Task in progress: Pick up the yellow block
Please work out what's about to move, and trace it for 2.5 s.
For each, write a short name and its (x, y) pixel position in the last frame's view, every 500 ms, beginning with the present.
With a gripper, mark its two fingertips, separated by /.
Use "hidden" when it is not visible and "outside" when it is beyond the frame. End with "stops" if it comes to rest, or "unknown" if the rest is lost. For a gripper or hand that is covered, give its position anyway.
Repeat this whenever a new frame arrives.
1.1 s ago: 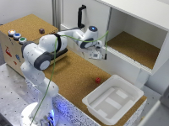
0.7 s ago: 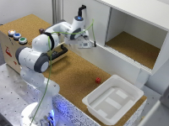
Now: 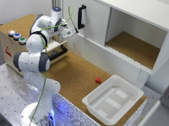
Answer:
gripper: (61, 36)/(52, 39) (55, 36)/(48, 39) (52, 38)/(45, 42) (51, 39)/(44, 43) (51, 40)/(44, 44) (49, 41)/(46, 43)

